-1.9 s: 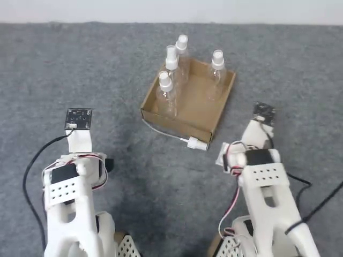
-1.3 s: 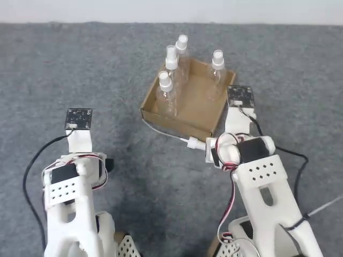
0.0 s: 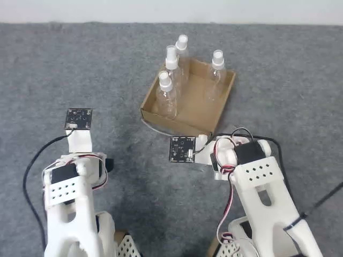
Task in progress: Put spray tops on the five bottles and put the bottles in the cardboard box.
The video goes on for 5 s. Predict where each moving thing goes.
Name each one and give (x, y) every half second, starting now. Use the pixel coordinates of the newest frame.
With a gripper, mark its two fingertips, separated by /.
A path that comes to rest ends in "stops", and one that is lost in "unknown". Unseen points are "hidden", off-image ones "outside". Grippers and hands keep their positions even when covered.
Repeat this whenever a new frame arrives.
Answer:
clear plastic bottle: hidden hidden hidden hidden hidden hidden hidden hidden hidden (265, 140) (280, 144)
left gripper: (96, 162)/(111, 162) (96, 162)/(111, 162) (96, 162)/(111, 162) (96, 162)/(111, 162) (96, 162)/(111, 162) (96, 162)/(111, 162) (96, 162)/(111, 162) (97, 162)/(112, 162) (101, 159)/(116, 160) (117, 150)/(130, 157) (133, 153)/(140, 167)
right gripper: (226, 175)/(228, 151) (222, 177)/(223, 153) (219, 178)/(225, 155) (218, 177)/(227, 155) (217, 174)/(230, 156) (220, 175)/(232, 156) (226, 170)/(241, 154) (228, 159)/(247, 147) (232, 144)/(255, 138) (251, 132)/(277, 132) (270, 134)/(294, 137)

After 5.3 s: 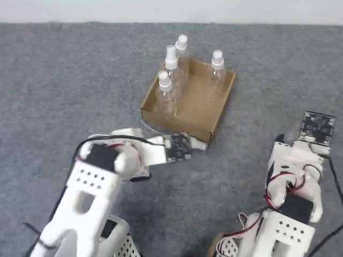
clear plastic bottle: (290, 147) (301, 147) (305, 147) (305, 147) (305, 147) (305, 147) (304, 147) (303, 148) (302, 147) (301, 147) (299, 146)
left gripper: (147, 159)/(150, 176) (173, 153)/(170, 171) (188, 149)/(184, 168) (193, 142)/(190, 162) (195, 137)/(193, 157) (191, 140)/(189, 158) (186, 145)/(183, 161) (183, 148)/(181, 162) (182, 149)/(180, 160) (180, 150)/(179, 159) (176, 145)/(176, 154)
right gripper: (282, 134)/(304, 140) (295, 134)/(317, 142) (300, 133)/(321, 142) (300, 133)/(321, 142) (300, 133)/(321, 142) (301, 133)/(321, 142) (299, 135)/(320, 144) (297, 136)/(318, 144) (296, 135)/(317, 144) (294, 135)/(316, 143) (290, 134)/(313, 141)

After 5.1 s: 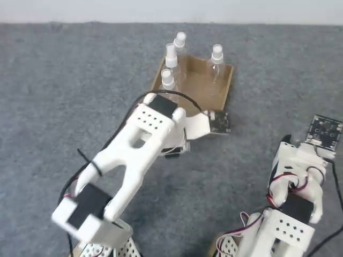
clear plastic bottle: (298, 146) (291, 144) (280, 137) (259, 130) (232, 125) (208, 132) (194, 144) (186, 147) (182, 151) (180, 153) (180, 153)
white spray top with tube: hidden hidden hidden (163, 111) (150, 104) (133, 96) (108, 89) (108, 92) (110, 94) (109, 96) (107, 98)
left gripper: (175, 145)/(176, 153) (172, 132)/(177, 139) (170, 121)/(178, 127) (159, 110)/(172, 114) (143, 100)/(159, 100) (126, 93)/(141, 87) (102, 87)/(112, 77) (103, 90)/(111, 80) (105, 93)/(113, 82) (105, 95)/(113, 84) (103, 97)/(111, 87)
right gripper: (289, 134)/(312, 141) (282, 132)/(306, 138) (269, 127)/(293, 129) (245, 120)/(271, 118) (216, 120)/(241, 111) (191, 130)/(216, 117) (176, 145)/(199, 129) (169, 148)/(191, 131) (166, 153)/(186, 134) (164, 156)/(183, 136) (163, 155)/(182, 136)

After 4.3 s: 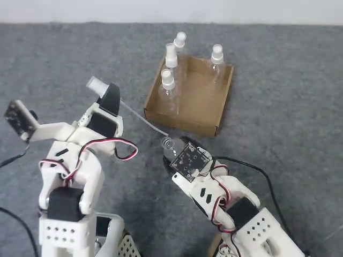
white spray top with tube: (110, 95) (108, 97) (107, 99) (108, 100) (107, 101) (110, 103) (124, 107) (133, 112) (147, 121) (162, 132) (170, 141)
left gripper: (106, 94)/(114, 83) (104, 96)/(112, 86) (103, 98)/(111, 88) (104, 99)/(113, 89) (103, 101)/(114, 90) (107, 102)/(116, 92) (118, 106)/(130, 96) (125, 109)/(138, 102) (139, 118)/(152, 112) (153, 129)/(168, 126) (160, 137)/(180, 137)

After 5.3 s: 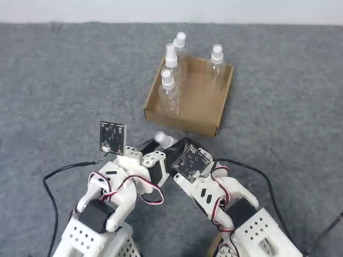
clear plastic bottle: (183, 153) (185, 152) (186, 151) (186, 150) (186, 149) (186, 148) (186, 147) (186, 145) stops
white spray top with tube: (170, 143) (170, 141) (169, 139) (170, 138) (170, 137) (171, 136) (171, 135) (175, 132) (185, 139) stops
left gripper: (158, 138)/(184, 139) (151, 135)/(177, 135) (144, 132)/(169, 131) (133, 126)/(158, 123) (122, 121)/(147, 115) (112, 117)/(137, 108) (121, 118)/(145, 112) (141, 126)/(165, 126) (154, 132)/(178, 133) (147, 130)/(171, 130) (130, 129)/(154, 125)
right gripper: (166, 157)/(184, 138) (167, 155)/(187, 137) (169, 153)/(189, 135) (169, 151)/(189, 134) (169, 149)/(189, 132) (169, 147)/(190, 131) (169, 146)/(189, 129) (169, 144)/(190, 128) (172, 147)/(191, 128) (168, 145)/(189, 129) (169, 143)/(190, 128)

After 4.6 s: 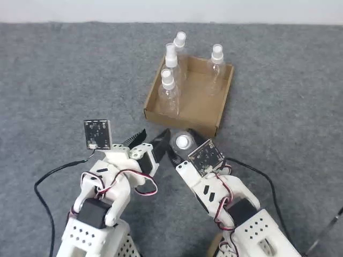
clear plastic bottle: (184, 143) (186, 142) (188, 142) (191, 140) (193, 139) (193, 139) (193, 139) (193, 139) (194, 138) (200, 137) (206, 128)
white spray top with tube: (183, 142) (185, 141) (187, 140) (190, 138) (193, 137) (193, 137) (193, 137) (193, 137) (194, 136) (199, 132) (205, 123)
left gripper: (145, 129)/(169, 128) (127, 129)/(150, 125) (109, 129)/(132, 121) (103, 137)/(124, 129) (101, 147)/(120, 140) (102, 152)/(115, 148) (101, 152)/(108, 150) (99, 145)/(102, 145) (98, 145)/(102, 145) (102, 161)/(106, 161) (103, 164)/(108, 164)
right gripper: (167, 145)/(189, 129) (169, 143)/(191, 128) (172, 141)/(193, 127) (175, 138)/(196, 125) (178, 137)/(199, 124) (178, 137)/(199, 124) (178, 137)/(199, 124) (178, 137)/(199, 124) (179, 136)/(200, 124) (184, 134)/(206, 122) (189, 124)/(213, 111)

